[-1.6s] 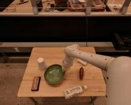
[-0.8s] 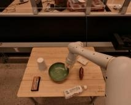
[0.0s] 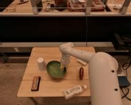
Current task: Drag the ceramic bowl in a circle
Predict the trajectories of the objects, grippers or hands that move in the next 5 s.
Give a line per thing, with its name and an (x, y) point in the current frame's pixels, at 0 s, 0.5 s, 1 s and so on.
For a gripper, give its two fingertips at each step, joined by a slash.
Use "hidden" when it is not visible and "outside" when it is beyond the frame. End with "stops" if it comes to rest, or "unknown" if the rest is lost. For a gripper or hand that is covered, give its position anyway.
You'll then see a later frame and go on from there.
robot's right gripper: (64, 70)/(63, 70) (64, 70)/(63, 70) (64, 70)/(64, 70) (66, 70)/(62, 70) (66, 70)/(62, 70) (66, 70)/(62, 70) (66, 70)/(62, 70) (67, 70)/(61, 70) (70, 69)/(58, 70) (68, 67)/(62, 68) (68, 68)/(65, 68)

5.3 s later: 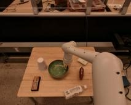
green ceramic bowl: (58, 69) (61, 73) (68, 73) (74, 68) (75, 63) (75, 62) (75, 62) (75, 61) (74, 61) (73, 60) (72, 60)
robot's right gripper: (66, 68)/(65, 68) (68, 73)/(67, 73) (76, 74)/(75, 75) (84, 67)/(83, 67) (83, 62)/(82, 62) (82, 62)/(81, 62) (82, 62)/(82, 62) (82, 62)/(82, 62) (82, 62)/(82, 62) (84, 63)/(80, 62) (82, 62)/(81, 61)

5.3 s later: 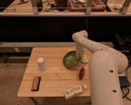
green ceramic bowl: (71, 59) (73, 61) (71, 62) (66, 62) (59, 65) (59, 69) (65, 75) (72, 76) (77, 66) (70, 62) (61, 69)
robot's right gripper: (80, 59)/(78, 59) (82, 59)/(78, 59) (79, 62)/(79, 62) (73, 62)/(72, 62) (66, 65)/(65, 65) (67, 67)/(66, 67) (71, 72)/(70, 72) (82, 71)/(81, 72) (85, 63)/(84, 63) (78, 62)/(77, 62) (68, 66)/(67, 66)

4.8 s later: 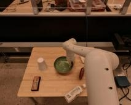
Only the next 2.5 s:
green ceramic bowl: (64, 65) (56, 74) (60, 76) (72, 71) (75, 64) (68, 62)
robot's right gripper: (71, 65)/(70, 65) (64, 70)/(63, 70) (67, 71)/(67, 71) (80, 67)/(79, 68) (84, 60)/(83, 60) (77, 61)/(76, 61)

